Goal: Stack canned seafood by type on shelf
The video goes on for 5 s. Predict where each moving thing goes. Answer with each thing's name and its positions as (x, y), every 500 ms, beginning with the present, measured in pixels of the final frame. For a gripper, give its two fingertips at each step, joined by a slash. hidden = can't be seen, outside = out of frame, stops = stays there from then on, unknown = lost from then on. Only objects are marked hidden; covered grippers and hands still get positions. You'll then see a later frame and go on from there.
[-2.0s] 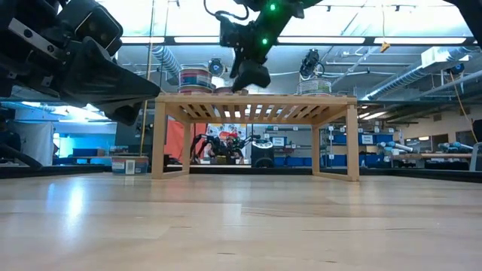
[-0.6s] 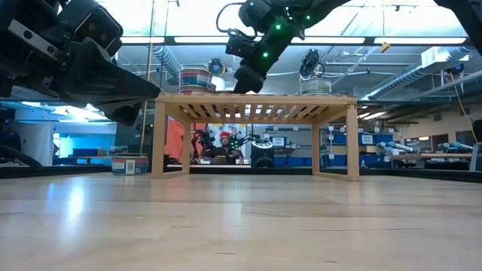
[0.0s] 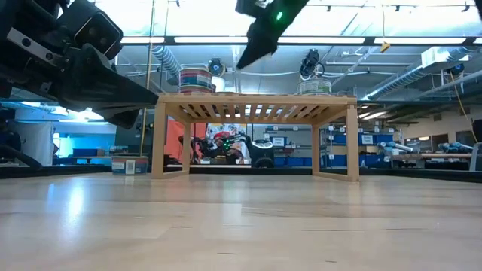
green-labelled tuna can: hidden hidden hidden hidden hidden hidden hidden hidden hidden (65, 181) (150, 180)
robot's left gripper: (153, 98)/(153, 97) (166, 86)/(165, 86) (187, 77)/(187, 77) (191, 80)/(191, 80) (190, 84)/(190, 84) (109, 50)/(109, 50) outside outside outside (91, 160)/(91, 160) (201, 156)/(201, 156)
robot's right gripper: (237, 68)/(237, 68) (319, 52)/(319, 52) outside outside outside outside (346, 113)/(346, 113) (291, 127)/(291, 127) (293, 127)/(292, 128) (292, 122)/(291, 122) (292, 122)/(292, 122)

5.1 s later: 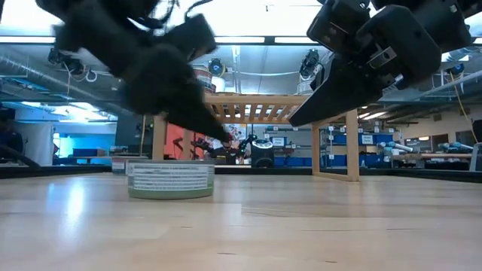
green-labelled tuna can: (171, 179) (171, 179) (171, 179) (171, 179) (174, 179) (152, 162) (136, 151) (144, 151) (150, 151) stops
robot's left gripper: (227, 143)/(227, 143) (253, 88)/(254, 88) (201, 88)/(201, 88) (164, 149)/(164, 144) (146, 171)/(148, 166) (144, 173)/(145, 171) (143, 176)/(143, 176) (131, 184)/(131, 184) (128, 186)/(127, 186) (134, 164)/(134, 164) (138, 162)/(138, 162)
robot's right gripper: (292, 123)/(292, 123) (295, 124)/(294, 124) (281, 145)/(280, 146) (275, 153)/(275, 154) (276, 153)/(275, 154) (275, 153)/(275, 154) (273, 150)/(273, 151) (273, 150)/(273, 151) (257, 132)/(260, 136) (207, 65)/(223, 81) (142, 101)/(175, 106)

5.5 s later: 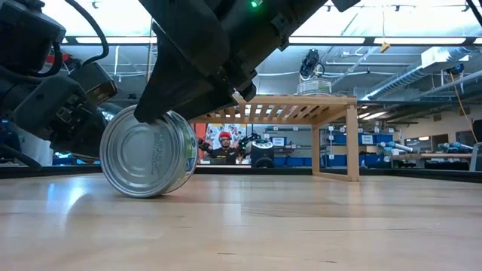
green-labelled tuna can: (149, 151) (172, 123) (195, 96) (222, 91) (250, 91) (279, 91) (280, 95) (280, 98) hidden hidden hidden
robot's right gripper: (141, 115)/(171, 120) (151, 123)/(169, 127) (183, 89)/(192, 88) (244, 32)/(244, 21) (269, 67)/(268, 58) (275, 83)/(274, 76) (274, 94)/(272, 87) (276, 100)/(272, 89) (275, 63)/(273, 56) (279, 32)/(279, 32) (231, 19)/(231, 19)

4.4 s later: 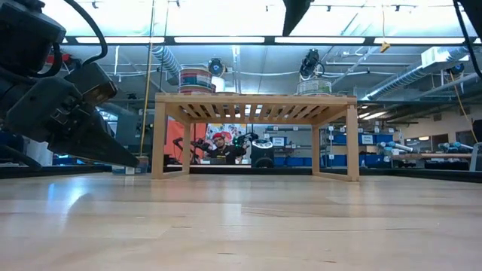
robot's left gripper: (136, 164)/(136, 164) (133, 166)/(132, 165) (131, 166)/(131, 166) (131, 166)/(131, 166) (140, 156)/(140, 155) (169, 132)/(169, 132) (172, 104)/(171, 104) (134, 75)/(134, 75) (135, 111)/(135, 111) (128, 136)/(128, 136) (129, 159)/(129, 159)
robot's right gripper: (284, 36)/(284, 36) (235, 11)/(235, 11) (217, 39)/(217, 39) (248, 42)/(248, 42) (269, 26)/(269, 27) (274, 56)/(274, 57) (268, 62)/(269, 63) (278, 48)/(278, 48) (284, 47)/(284, 48) stops

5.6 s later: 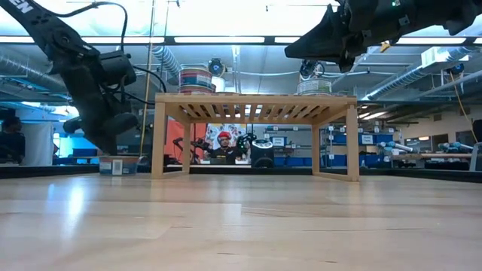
red and blue pull-tab can: (118, 166) (123, 166) (117, 166) (111, 166) (102, 168) (118, 169) (163, 172) (183, 173) (183, 173) (189, 173) (189, 171)
robot's left gripper: (112, 162)/(112, 162) (114, 164)/(114, 164) (103, 166)/(104, 166) (95, 167)/(95, 167) (89, 159)/(89, 158) (108, 157)/(108, 157) (149, 160)/(149, 160) (181, 146)/(181, 146) (182, 143)/(183, 141) (183, 162)/(185, 160) (185, 158)/(185, 158)

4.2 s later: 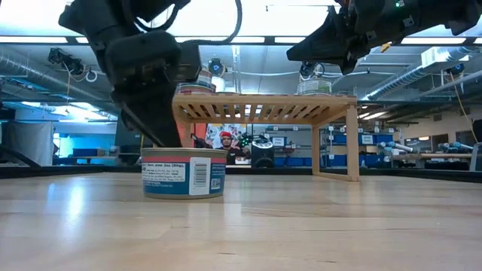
red and blue pull-tab can: (183, 173) (190, 173) (193, 167) (202, 155) (204, 144) (203, 135) (203, 126) (202, 125) (205, 122) (215, 112) (221, 107)
robot's left gripper: (176, 159)/(178, 156) (182, 162)/(183, 161) (192, 148)/(192, 148) (207, 121)/(207, 121) (204, 106)/(204, 106) (206, 92)/(206, 92) (207, 88)/(207, 88) (207, 86)/(207, 86) (210, 83)/(210, 83) (215, 77)/(215, 77) (224, 65)/(224, 65)
robot's right gripper: (288, 56)/(288, 56) (288, 56)/(288, 57) (288, 57)/(288, 57) (288, 58)/(289, 59) (288, 58)/(289, 58) (288, 58)/(288, 58) (258, 99)/(261, 113) (241, 72)/(245, 111) (237, 82)/(239, 119) (233, 87)/(235, 122) (235, 84)/(234, 115)

